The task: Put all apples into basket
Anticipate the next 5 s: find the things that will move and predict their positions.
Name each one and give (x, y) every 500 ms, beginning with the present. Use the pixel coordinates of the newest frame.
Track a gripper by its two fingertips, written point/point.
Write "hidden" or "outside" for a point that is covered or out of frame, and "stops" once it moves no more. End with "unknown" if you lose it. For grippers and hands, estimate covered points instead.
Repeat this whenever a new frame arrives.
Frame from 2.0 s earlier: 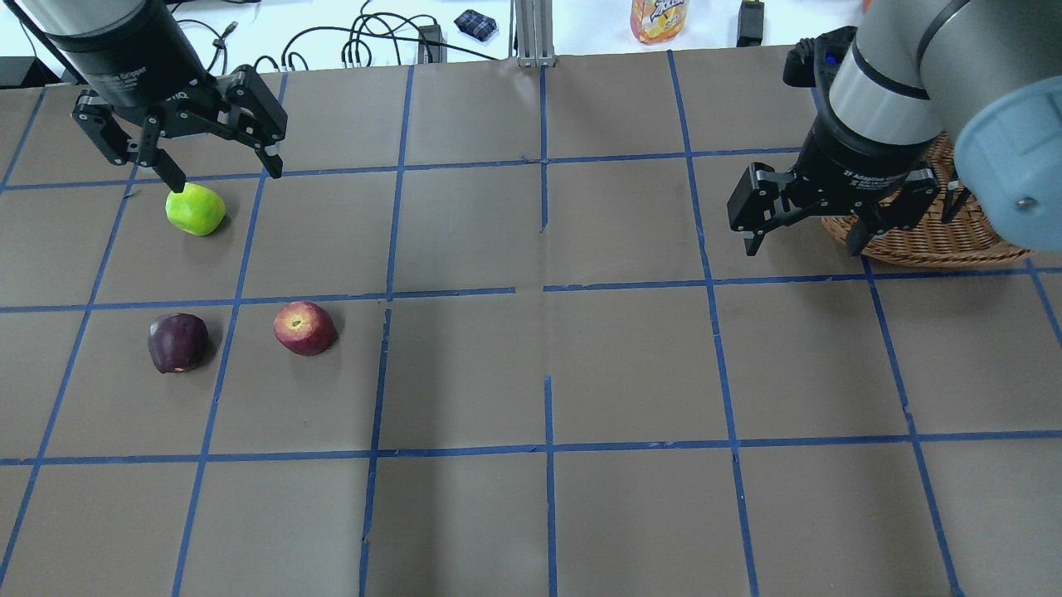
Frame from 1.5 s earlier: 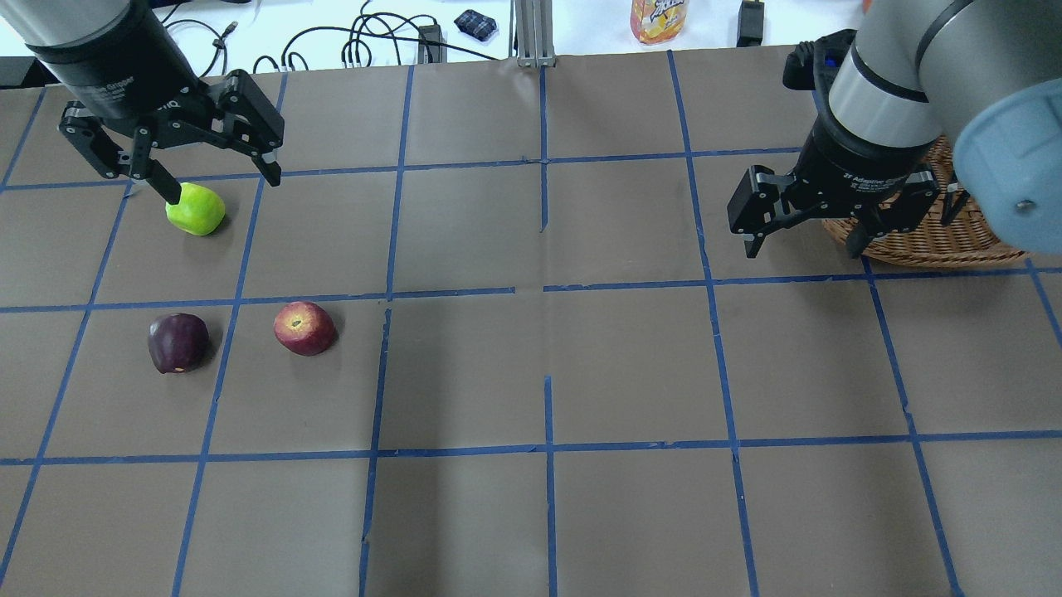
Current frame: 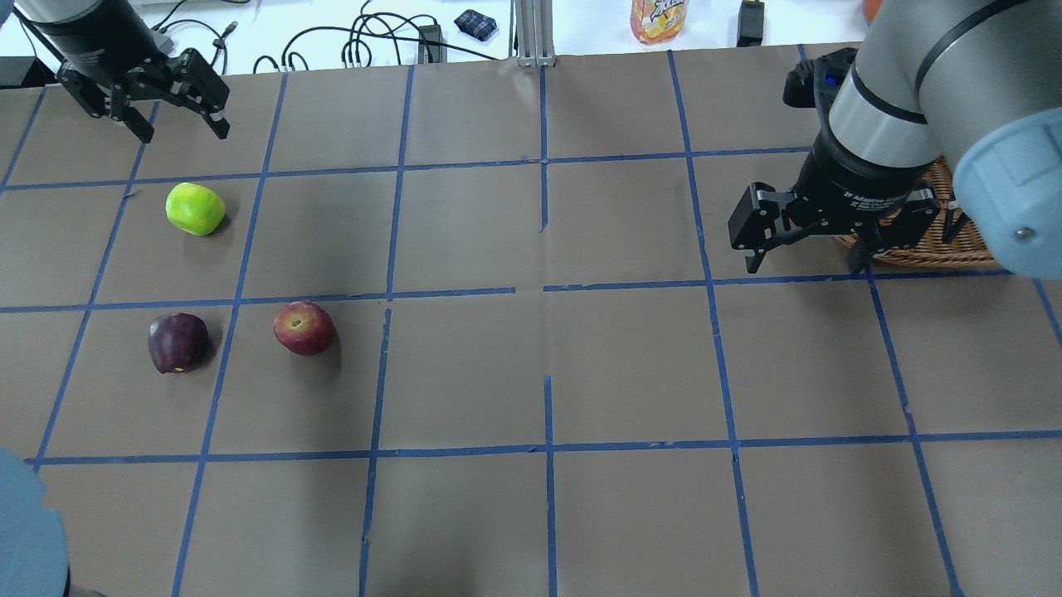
green apple: (196, 209) (196, 209) (196, 209) (195, 209) (191, 209) (184, 202) (239, 156) (392, 151) (516, 213) (543, 241) (548, 261)
robot's left gripper: (152, 137)/(222, 133) (100, 135)/(159, 143) (121, 162)/(173, 169) (150, 189)/(196, 197) (165, 206)/(209, 214) (169, 214)/(210, 220) (211, 166)/(260, 160) (374, 163)/(430, 153) (501, 221)/(553, 211) (519, 281)/(571, 275) (507, 274)/(567, 266)
robot's right gripper: (753, 265)/(846, 266) (754, 265)/(847, 266) (754, 265)/(847, 265) (752, 255)/(845, 256) (752, 254)/(845, 255) (752, 254)/(845, 255) (753, 256)/(845, 256) (753, 256)/(846, 256) (753, 259)/(845, 259) (744, 283)/(831, 283) (738, 282)/(824, 283)

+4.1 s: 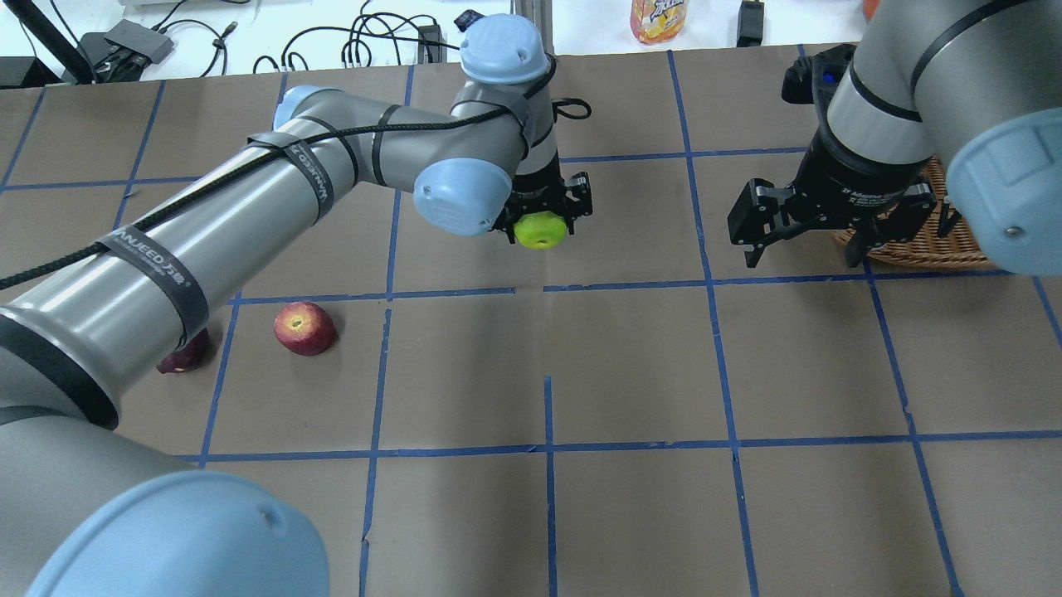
green apple: (539, 226) (544, 245) (549, 264) (553, 279) (553, 279) (553, 279) (553, 279) (555, 282) (557, 283) (609, 235) (724, 206)
robot's left gripper: (512, 237)/(564, 228) (520, 283)/(571, 276) (490, 262)/(550, 251) (374, 161)/(444, 142) (247, 131)/(332, 116) (201, 145)/(286, 130) (203, 147)/(280, 140) (158, 168)/(226, 161) (142, 228)/(201, 226) (144, 253)/(198, 257) (143, 312)/(197, 315)
robot's right gripper: (752, 260)/(844, 260) (742, 284)/(829, 284) (737, 279)/(822, 280) (693, 246)/(771, 251) (595, 231)/(664, 239) (536, 251)/(599, 258) (530, 264)/(589, 272) (529, 273)/(586, 281) (533, 277)/(584, 284) (565, 235)/(621, 245) (718, 166)/(783, 175)

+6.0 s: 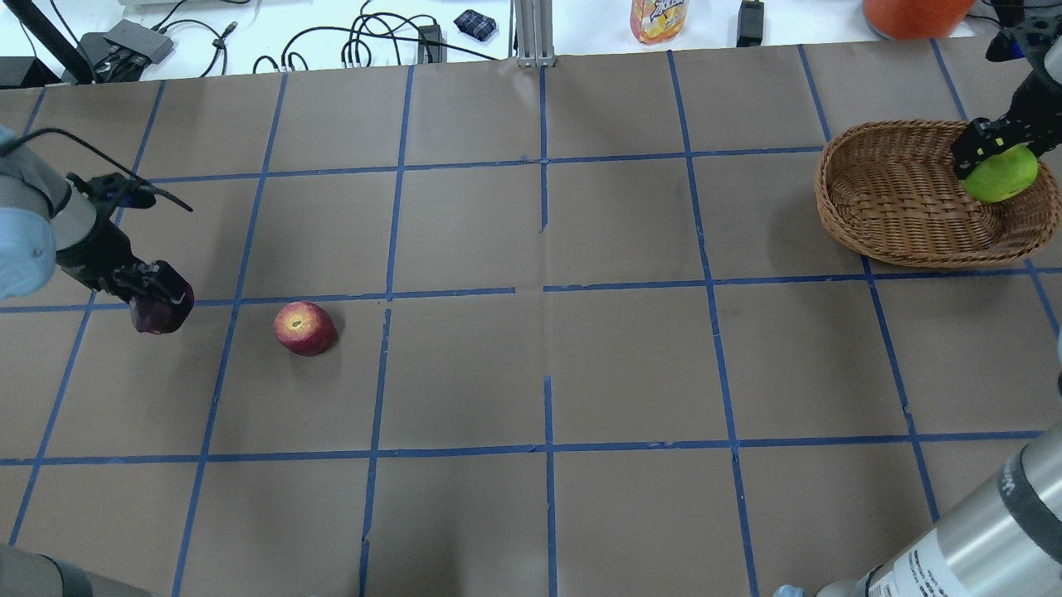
green apple: (999, 172) (1006, 179) (994, 186) (994, 186) (994, 186) (994, 186) (994, 186) hidden hidden hidden (1009, 192)
dark purple-red apple: (161, 305) (346, 252) (507, 255) (536, 267) (525, 232) (526, 180) (500, 191) (504, 184) stops
red apple: (304, 328) (304, 328) (304, 328) (304, 328) (304, 328) (304, 328) (304, 328) (304, 329) (305, 328) (318, 306) (332, 284)
robot's left gripper: (146, 306)/(189, 310) (315, 250)/(366, 241) (488, 255)/(537, 245) (514, 267)/(561, 260) (475, 231)/(533, 217) (311, 205)/(371, 194) (244, 277)/(305, 270) (264, 326)/(323, 319) (277, 338)/(333, 330) (276, 310)/(322, 303) (300, 284)/(347, 273)
robot's right gripper: (965, 172)/(1023, 162) (975, 179)/(1032, 168) (972, 179)/(1035, 167) (974, 166)/(1038, 154) (912, 154)/(978, 145) (794, 146)/(864, 141) (687, 137)/(758, 139) (619, 131)/(684, 139) (547, 134)/(607, 145) (508, 150)/(564, 161) (488, 161)/(541, 173)

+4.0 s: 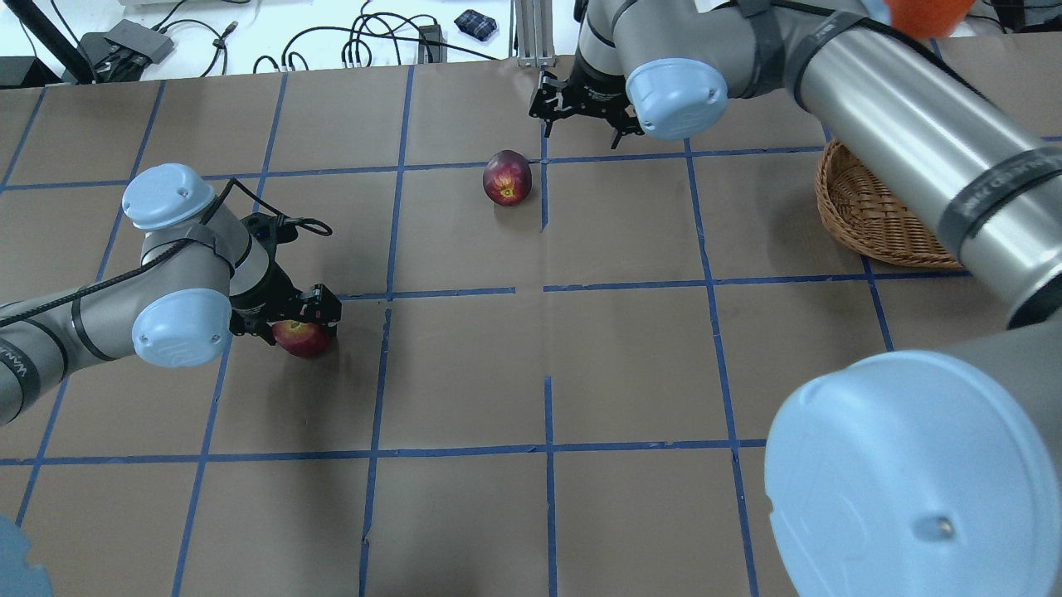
dark purple-red apple: (508, 177) (508, 177) (509, 177) (524, 164) (550, 140) (585, 115) (718, 87) (858, 83) (948, 115) (968, 160) (971, 186)
red apple: (304, 330) (317, 308) (331, 285) (361, 277) (407, 282) (455, 287) (520, 301) (552, 305) (561, 300) stops
robot's left gripper: (277, 339)/(333, 330) (276, 313)/(322, 306) (297, 285)/(343, 274) (331, 289)/(380, 281) (371, 296)/(419, 284) (432, 297)/(481, 282) (504, 311)/(550, 295) (512, 301)/(569, 284) (413, 237)/(476, 219) (291, 219)/(368, 206) (203, 215)/(296, 203)
robot's right gripper: (552, 133)/(612, 144) (510, 149)/(565, 160) (490, 159)/(542, 172) (486, 176)/(537, 189) (486, 173)/(530, 185) (563, 114)/(609, 129) (689, 87)/(742, 96) (830, 88)/(890, 90) (917, 120)/(974, 118) (938, 171)/(990, 167) (937, 195)/(988, 192)

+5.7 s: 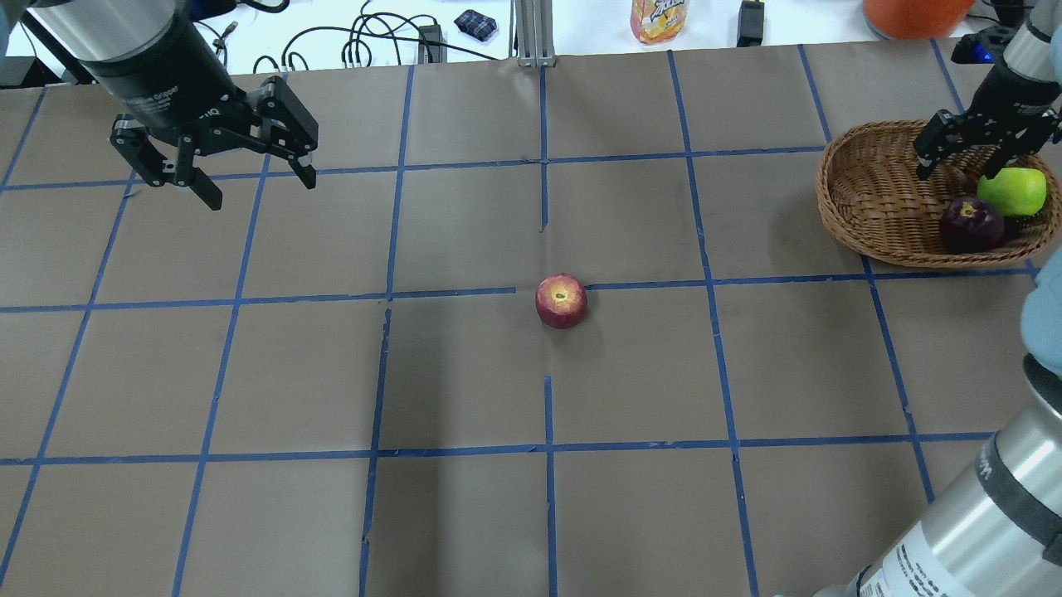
red apple: (561, 300) (561, 300) (561, 300) (561, 300) (561, 300) (561, 300) (561, 300) (611, 244) (662, 187) (761, 146) (873, 140)
robot's left gripper: (221, 203)/(308, 184) (194, 212)/(284, 198) (187, 198)/(278, 184) (201, 210)/(289, 197) (204, 212)/(292, 199) (205, 212)/(293, 200) (202, 213)/(290, 201) (205, 227)/(293, 215) stops
robot's right gripper: (924, 175)/(987, 173) (803, 146)/(870, 144) (627, 169)/(692, 172) (553, 213)/(614, 216) (533, 250)/(592, 252) (531, 282)/(589, 283) (535, 301)/(593, 301) (543, 291)/(590, 292) (597, 206)/(647, 209) (744, 135)/(799, 135) (853, 137)/(906, 132)

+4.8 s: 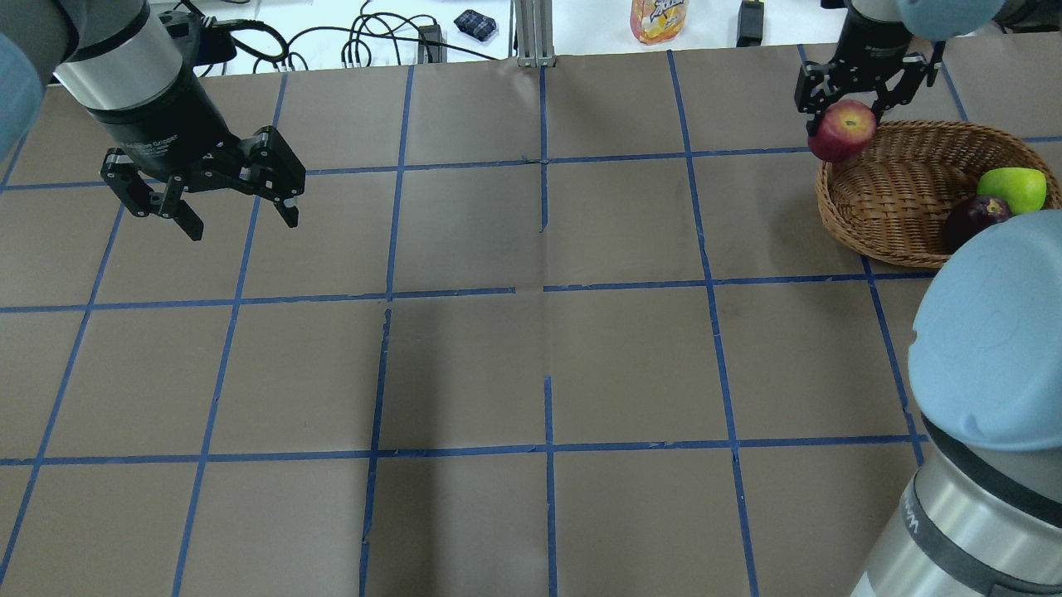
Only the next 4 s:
red apple: (841, 131) (901, 154) (899, 183) (893, 169) stops
robot's left gripper: (205, 234)/(292, 221) (205, 234)/(293, 222) (205, 235)/(292, 222) (208, 241)/(295, 229) (209, 244)/(296, 232) (209, 245)/(296, 233) (209, 245)/(296, 233) (209, 247)/(296, 234) (213, 258)/(299, 247)
robot's right gripper: (816, 132)/(870, 128) (880, 153)/(930, 147) (889, 170)/(941, 164) (902, 153)/(967, 147) (897, 105)/(982, 101) (781, 150)/(874, 150) (753, 200)/(845, 200) (755, 186)/(848, 187) (757, 184)/(851, 185)

